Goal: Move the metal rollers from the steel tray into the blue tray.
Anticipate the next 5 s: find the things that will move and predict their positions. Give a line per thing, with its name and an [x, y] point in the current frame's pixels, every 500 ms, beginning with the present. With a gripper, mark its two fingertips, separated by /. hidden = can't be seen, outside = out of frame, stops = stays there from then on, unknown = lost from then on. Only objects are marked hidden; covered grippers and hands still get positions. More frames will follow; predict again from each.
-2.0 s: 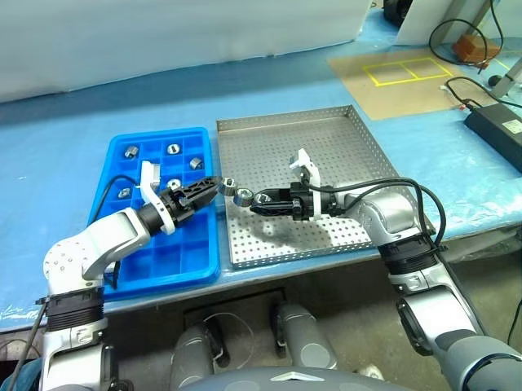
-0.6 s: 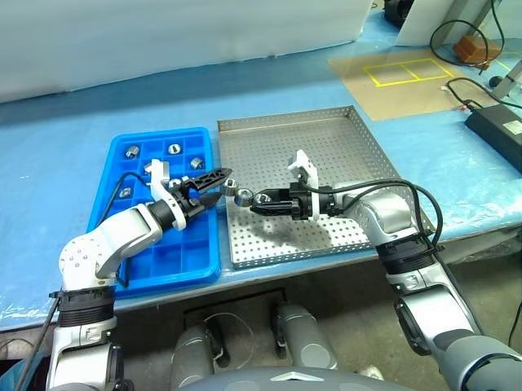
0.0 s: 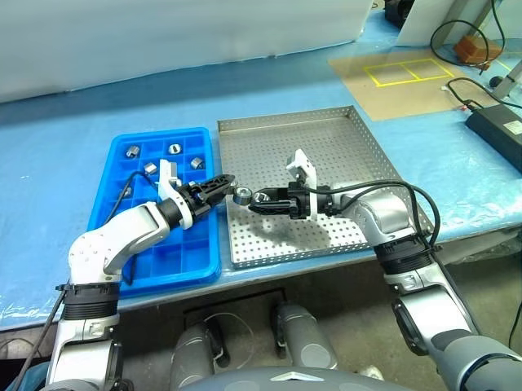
metal roller: [229, 187] [230, 182] [230, 156] [198, 133] hidden hidden hidden hidden [276, 174] stops
metal roller: [242, 195] [244, 194] [239, 174] [242, 191] [245, 183] [252, 178] [259, 173] [253, 173] [248, 180] [246, 184] [246, 185]
metal roller: [261, 200] [263, 199] [256, 183] [259, 197] [261, 190] [268, 186] [275, 182] [270, 180] [266, 184] [265, 188] [266, 189]
left gripper: [235, 177]/[229, 188] [237, 179]/[231, 187] [236, 158]/[228, 156] [206, 133]/[197, 130] [229, 151]/[217, 143] [244, 165]/[231, 153] [260, 179]/[245, 163] [255, 184]/[243, 175] [255, 185]/[247, 182] [253, 175]/[246, 180] [259, 189]/[251, 185]
right gripper: [248, 207]/[254, 194] [250, 205]/[255, 192] [243, 189]/[250, 176] [245, 204]/[253, 191] [248, 196]/[256, 184] [254, 191]/[262, 180] [260, 187]/[268, 175] [256, 186]/[264, 174] [253, 190]/[261, 178] [251, 194]/[259, 181] [252, 195]/[259, 183]

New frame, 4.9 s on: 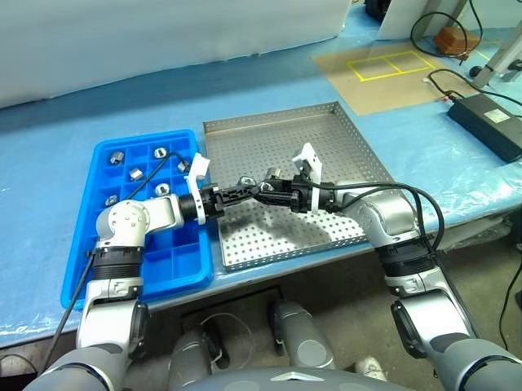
metal roller: [273, 174] [275, 174] [275, 174] hidden hidden hidden hidden hidden [268, 175] [263, 175] [262, 175]
metal roller: [246, 185] [245, 185] [246, 186] [244, 177] [241, 168] [238, 167] [243, 180] [248, 193] [249, 205] [244, 207] [243, 211]
metal roller: [266, 189] [265, 189] [264, 189] [262, 182] [260, 175] [260, 177] [278, 187] [297, 196] [309, 202] [305, 199] [302, 200]
left gripper: [259, 190]/[251, 187] [259, 184]/[251, 181] [257, 176]/[250, 187] [256, 169]/[248, 176] [256, 162]/[246, 165] [254, 166]/[243, 163] [260, 181]/[250, 175] [265, 196]/[256, 188] [266, 210]/[257, 200] [261, 211]/[251, 201] [260, 203]/[246, 189]
right gripper: [252, 195]/[259, 183] [250, 195]/[259, 183] [250, 195]/[258, 183] [247, 187]/[256, 175] [245, 179]/[253, 167] [244, 180]/[252, 170] [264, 190]/[272, 179] [284, 200]/[292, 189] [295, 205]/[305, 194] [287, 203]/[301, 189] [281, 202]/[295, 187]

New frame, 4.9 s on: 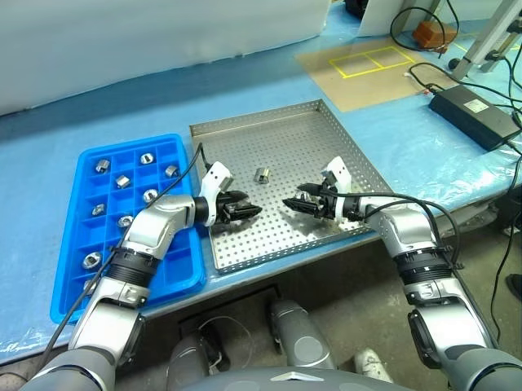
metal roller: [262, 175] [260, 175] [266, 175] [275, 176] [282, 176] [281, 176] hidden [304, 180] [307, 181] hidden [294, 178]
metal roller: [243, 209] [242, 217] [243, 218] [247, 219] [249, 220] [221, 203] [181, 184] [182, 199] [182, 212] [188, 221] [181, 227]
metal roller: [303, 199] [300, 203] hidden hidden hidden hidden hidden [341, 214] [343, 216] hidden [330, 212]
metal roller: [126, 222] hidden hidden hidden [146, 209] [147, 208] [156, 203] [170, 195] [172, 195] [175, 193] [165, 197]
left gripper: [262, 209]/[249, 195] [251, 178]/[237, 165] [224, 221]/[209, 196] [207, 244]/[192, 213] [197, 248]/[183, 215] [177, 237]/[159, 208] [152, 223]/[127, 200] [148, 218]/[121, 199] [156, 219]/[129, 201] [170, 213]/[145, 193] [193, 206]/[172, 185]
right gripper: [282, 201]/[297, 187] [274, 206]/[285, 187] [254, 221]/[259, 195] [245, 229]/[246, 203] [243, 230]/[243, 210] [213, 211]/[215, 196] [172, 191]/[178, 177] [175, 205]/[181, 193] [175, 218]/[180, 205] [184, 202]/[188, 183] [247, 182]/[254, 165]

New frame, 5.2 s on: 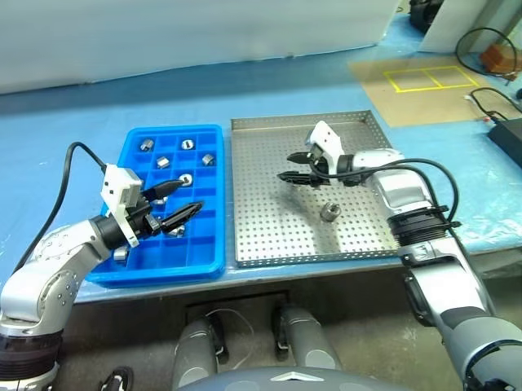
metal roller: [294, 178] [283, 175] [272, 178] [245, 184] [211, 193] [187, 197] hidden hidden hidden hidden hidden
metal roller: [176, 229] [163, 236] [162, 236] [167, 233] [173, 229] [177, 226] [178, 226] [179, 226] [179, 227] [178, 231] hidden
metal roller: [330, 212] [317, 207] [316, 207] hidden hidden hidden hidden [331, 213] [330, 211] [328, 211] [311, 209]
left gripper: [203, 204]/[184, 182] [203, 206]/[185, 183] [202, 205]/[184, 183] [191, 210]/[172, 189] [177, 217]/[156, 195] [174, 219]/[152, 198] [201, 220]/[181, 198] [228, 222]/[210, 199] [224, 225]/[207, 201] [220, 224]/[203, 202] [217, 226]/[201, 204]
right gripper: [277, 175]/[286, 158] [276, 176]/[290, 161] [266, 182]/[278, 171] [240, 190]/[250, 177] [208, 200]/[215, 185] [197, 209]/[200, 185] [235, 207]/[240, 182] [273, 205]/[279, 178] [294, 210]/[301, 186] [313, 217]/[317, 202] [290, 218]/[292, 203]

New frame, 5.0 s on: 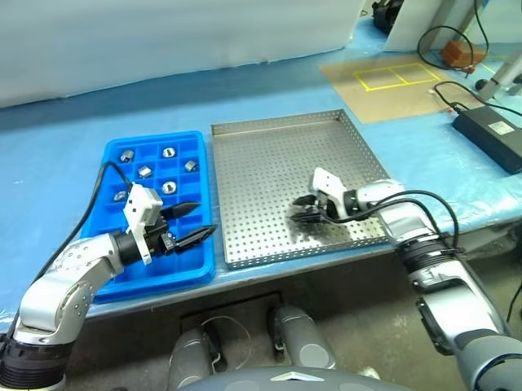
metal roller: hidden [167, 209] [183, 202] [188, 200] [188, 200] [188, 200] hidden [187, 200] stops
metal roller: hidden [163, 235] [179, 225] [184, 223] stops
metal roller: [311, 209] [214, 190] [190, 216] [207, 224] [206, 238] [208, 245] [206, 252] stops
metal roller: hidden [147, 206] [165, 196] [170, 195] stops
left gripper: [217, 226]/[201, 204] [188, 227]/[168, 206] [180, 249]/[159, 226] [183, 243]/[161, 220] [184, 241]/[162, 218] [184, 237]/[164, 214] [148, 216]/[122, 197] [144, 232]/[118, 213] [151, 232]/[126, 212] [156, 230]/[131, 211] [163, 228]/[138, 210]
right gripper: [290, 218]/[292, 203] [191, 200]/[194, 181] [170, 229]/[173, 211] [188, 235]/[192, 222] [184, 245]/[188, 231] [177, 226]/[185, 207] [157, 200]/[167, 178] [180, 207]/[184, 187] [186, 215]/[183, 199] [193, 217]/[183, 201] [198, 215]/[182, 198]

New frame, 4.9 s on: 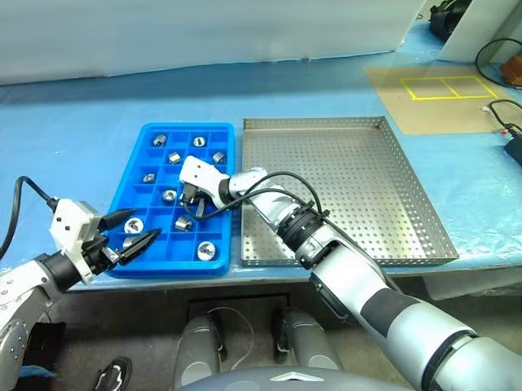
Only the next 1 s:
left gripper: [161, 229]/[135, 210] [167, 225]/[142, 206] [170, 192]/[142, 178]
right gripper: [198, 218]/[183, 202] [197, 210]/[181, 190] [205, 154]/[200, 146]

